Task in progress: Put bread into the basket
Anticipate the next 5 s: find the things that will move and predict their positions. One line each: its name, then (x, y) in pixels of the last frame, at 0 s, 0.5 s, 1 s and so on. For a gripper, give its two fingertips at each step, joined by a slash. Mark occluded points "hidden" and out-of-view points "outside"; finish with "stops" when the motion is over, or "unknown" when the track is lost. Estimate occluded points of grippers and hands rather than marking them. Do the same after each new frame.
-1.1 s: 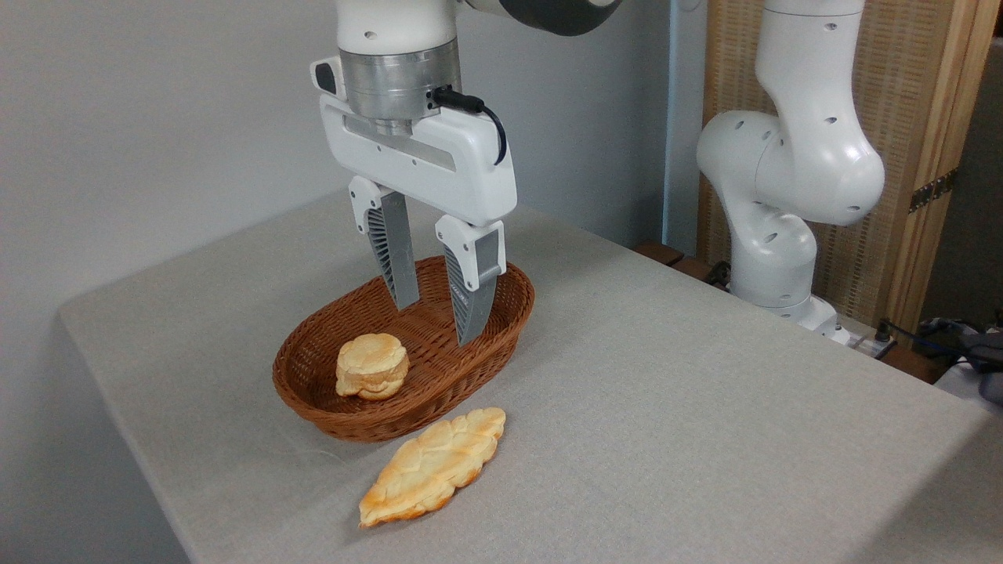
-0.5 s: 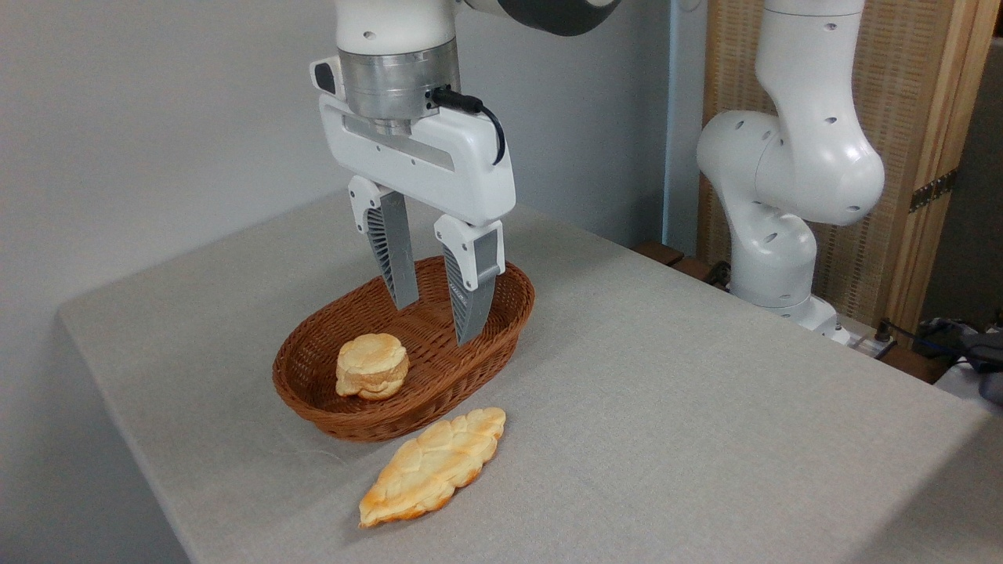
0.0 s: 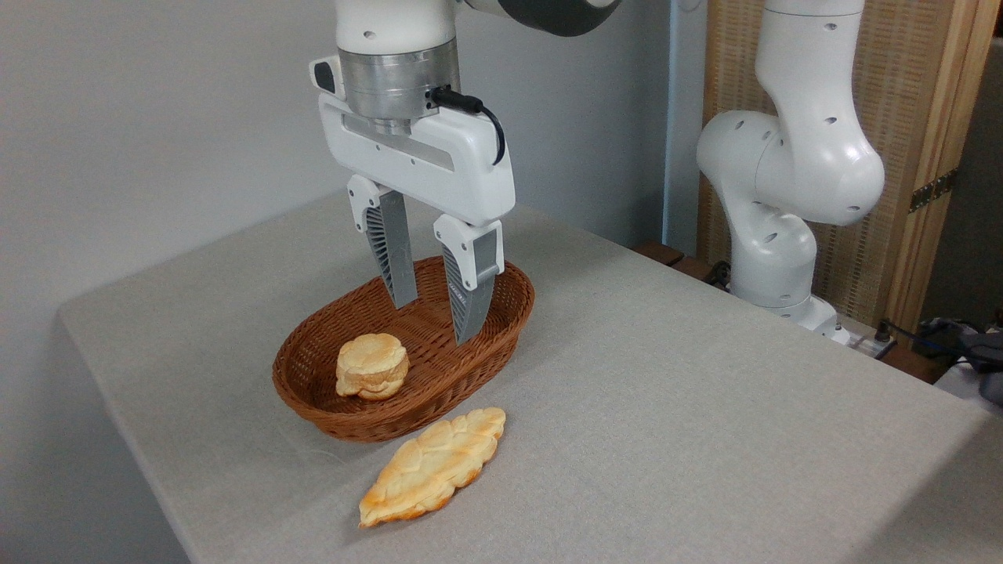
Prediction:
long leaf-shaped bread: (434, 465) (434, 465) (434, 465) (434, 465) (434, 465) (434, 465) (434, 465) (434, 465) (434, 468) (433, 480) (415, 443)
robot gripper: (403, 306)/(462, 342) (384, 331)/(447, 370) (375, 399)/(436, 443) (365, 467)/(426, 515) (364, 483)/(422, 530) (353, 475)/(414, 520) (364, 483)/(422, 526) (367, 483)/(422, 525) (379, 490)/(407, 514) (375, 491)/(406, 517) (354, 445)/(390, 475)

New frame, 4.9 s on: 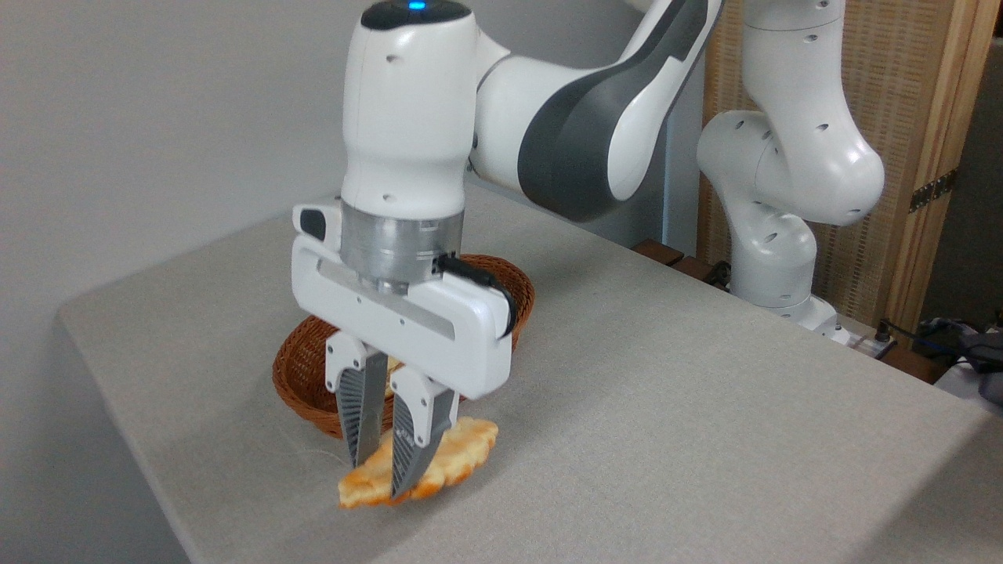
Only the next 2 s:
long leaf-shaped bread: (420, 464) (393, 360) (391, 309) stops
robot gripper: (359, 467)/(395, 497) (335, 359)/(368, 389) (341, 304)/(366, 332) (351, 287)/(383, 320) (353, 290)/(386, 323)

